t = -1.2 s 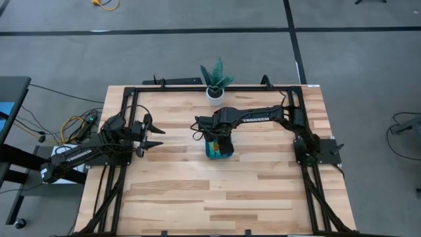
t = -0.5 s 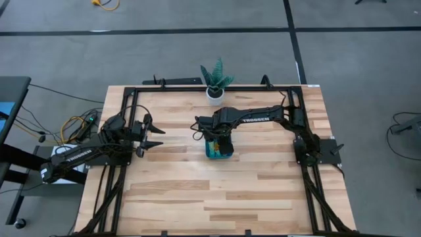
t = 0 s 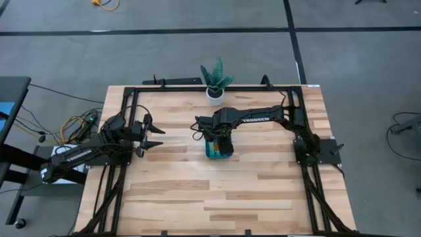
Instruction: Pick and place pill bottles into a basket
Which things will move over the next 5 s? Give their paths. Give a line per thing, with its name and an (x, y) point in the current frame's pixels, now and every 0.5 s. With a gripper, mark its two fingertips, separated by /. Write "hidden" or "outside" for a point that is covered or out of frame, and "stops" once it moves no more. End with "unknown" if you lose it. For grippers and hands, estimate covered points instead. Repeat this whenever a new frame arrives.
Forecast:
robot's right gripper: (222, 143)/(220, 136) (224, 140)/(222, 133) (242, 141)/(243, 133) (253, 136)/(254, 126) (253, 153)/(250, 145) (254, 153)/(252, 145) (254, 145)/(254, 138) stops

